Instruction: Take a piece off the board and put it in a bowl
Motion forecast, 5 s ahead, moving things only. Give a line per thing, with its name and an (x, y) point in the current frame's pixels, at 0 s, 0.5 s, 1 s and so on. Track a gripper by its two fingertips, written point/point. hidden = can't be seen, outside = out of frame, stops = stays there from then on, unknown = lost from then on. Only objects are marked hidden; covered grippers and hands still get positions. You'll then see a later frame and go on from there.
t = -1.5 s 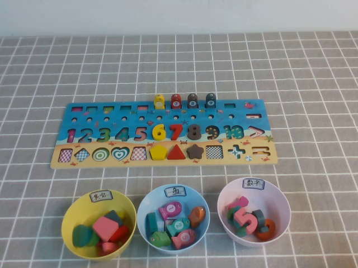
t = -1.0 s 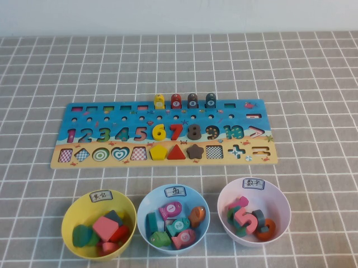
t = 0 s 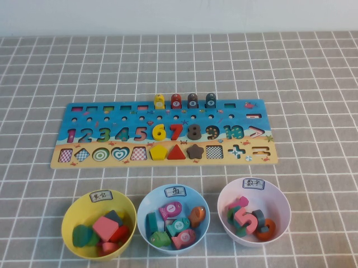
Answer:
robot's left gripper: outside outside outside (22, 187)/(22, 187) (64, 181)/(64, 181) (87, 174)/(87, 174) (107, 141)/(107, 141) (150, 141)/(150, 141) (155, 150)/(155, 151) (158, 136)/(156, 153) (163, 147)/(161, 163)

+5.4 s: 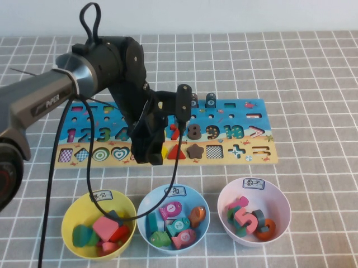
robot's left gripper: (159, 143)/(157, 161) (160, 138)/(159, 158) (160, 145)/(158, 164) (160, 144)/(158, 163) (160, 134)/(158, 154) (160, 138)/(159, 157) (160, 139)/(158, 158) (159, 144)/(158, 163) stops

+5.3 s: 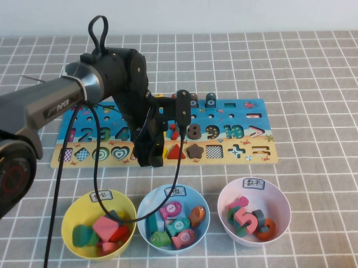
yellow pentagon block: (159, 152) (159, 152) (158, 151) (158, 149) (157, 144) (153, 132) (145, 121) hidden hidden (82, 229) hidden
robot's left gripper: (158, 147)/(158, 163) (158, 147)/(158, 162) (157, 147)/(157, 161) (157, 146)/(157, 158) (156, 139)/(156, 151) (154, 123)/(159, 135) (137, 108)/(148, 117) (92, 146)/(106, 157) (71, 199)/(88, 207) (69, 228)/(86, 234) (79, 234)/(95, 238)

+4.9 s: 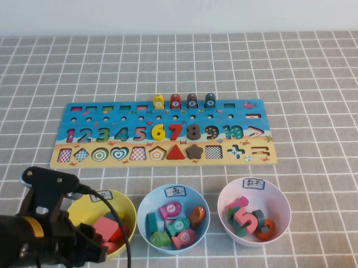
robot's left gripper: (77, 237)/(94, 241) (83, 229)/(99, 234) (83, 225)/(99, 229) (84, 222)/(101, 225) (89, 214)/(109, 216) (73, 205)/(84, 208) (35, 211)/(35, 211) (25, 234)/(25, 234) (6, 208)/(7, 208) outside outside

